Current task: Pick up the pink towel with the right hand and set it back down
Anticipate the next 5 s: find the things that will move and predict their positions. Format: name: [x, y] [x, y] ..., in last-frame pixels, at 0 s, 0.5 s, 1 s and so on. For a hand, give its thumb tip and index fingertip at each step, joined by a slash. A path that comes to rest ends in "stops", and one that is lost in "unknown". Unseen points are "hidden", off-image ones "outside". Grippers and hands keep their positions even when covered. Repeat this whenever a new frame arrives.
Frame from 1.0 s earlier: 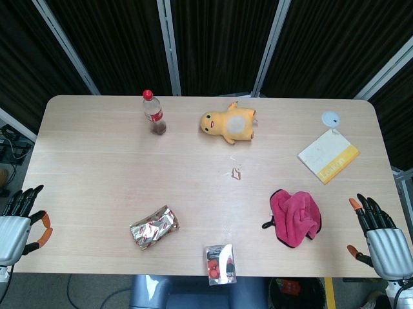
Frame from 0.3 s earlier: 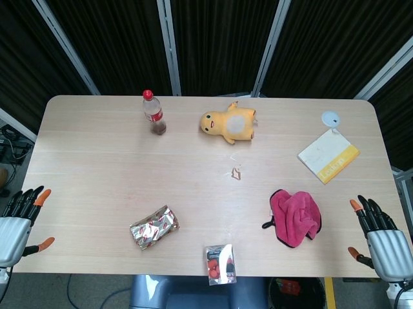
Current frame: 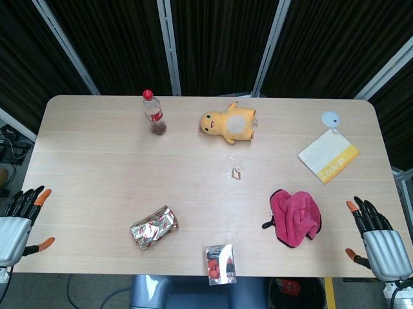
pink towel: [295, 217] [295, 217] [295, 217] [295, 217] [294, 217] [292, 216] [290, 208] [283, 183] [277, 177] [265, 175] [241, 176]
right robot hand: [347, 250]/[347, 201] [328, 249]/[320, 203] [310, 242]/[305, 199] [311, 237]/[304, 193] [306, 231]/[301, 191] [304, 227]/[301, 203] [301, 212]/[300, 198] [291, 189]/[290, 174] [286, 182]/[285, 167] [272, 180]/[272, 165] [246, 180]/[246, 165]

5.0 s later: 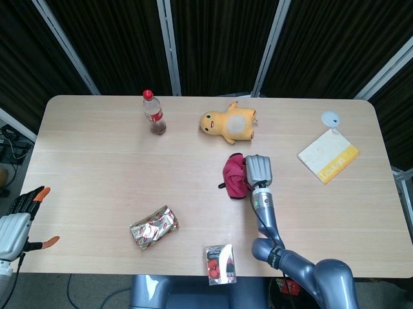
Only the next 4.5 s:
pink towel: [239, 176] [218, 180] [235, 174] [267, 167] [273, 170] [252, 177] [258, 175] [289, 180] [295, 199] [297, 205]
right robot hand: [245, 180]/[244, 165] [225, 184]/[222, 169] [244, 181]/[243, 166] [278, 173]/[278, 159] [283, 177]/[282, 163] [259, 184]/[258, 169] [270, 183]/[268, 168] [304, 187]/[301, 168] [317, 198]/[314, 164] [334, 212]/[337, 167]

